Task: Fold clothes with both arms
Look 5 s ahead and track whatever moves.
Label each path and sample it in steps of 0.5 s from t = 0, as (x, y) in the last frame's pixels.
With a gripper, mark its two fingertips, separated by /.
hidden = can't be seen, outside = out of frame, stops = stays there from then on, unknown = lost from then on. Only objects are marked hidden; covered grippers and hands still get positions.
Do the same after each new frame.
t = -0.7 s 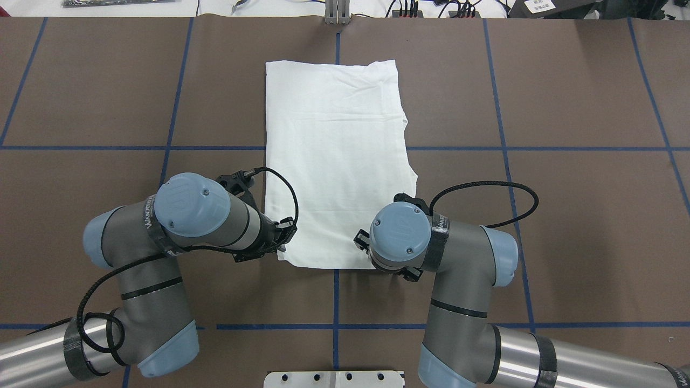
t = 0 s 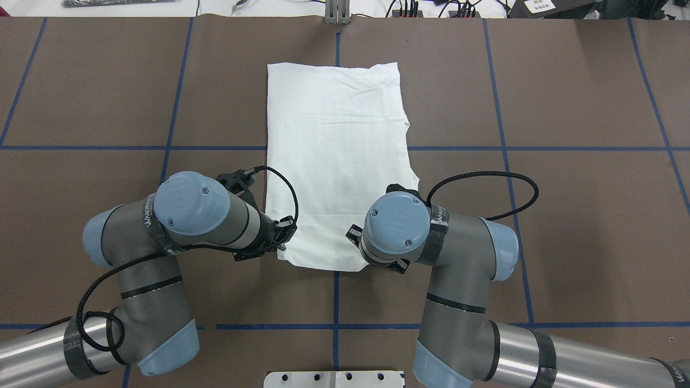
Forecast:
white garment: (339, 167) (337, 190) (334, 222) (334, 227) (334, 206) (332, 193) (329, 182) (330, 178) stops
robot's left gripper: (280, 247)/(282, 246) (274, 250)/(275, 249) (269, 313)/(271, 313) (262, 309)/(263, 309) (262, 229)/(264, 228) (262, 169)/(263, 168) (264, 149)/(265, 148) (266, 147)/(267, 146) (257, 147)/(276, 136) (218, 129)/(254, 108) (139, 112)/(180, 102)
robot's right gripper: (373, 255)/(374, 256) (375, 261)/(376, 262) (368, 314)/(370, 315) (372, 297)/(374, 298) (372, 234)/(373, 235) (369, 183)/(371, 184) (358, 151)/(359, 151) (357, 140)/(358, 141) (349, 134)/(366, 141) (343, 121)/(381, 136) (415, 94)/(454, 98)

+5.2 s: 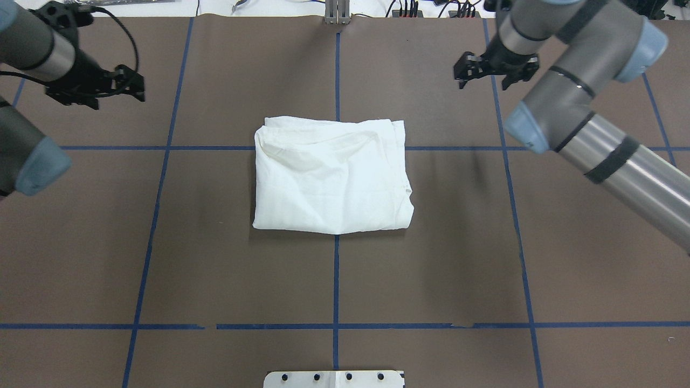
robot's left gripper: (101, 106)/(143, 99) outside/(12, 97) outside outside outside outside outside stops
robot's right gripper: (460, 87)/(499, 89) (599, 102)/(639, 98) outside outside outside outside outside outside outside outside outside

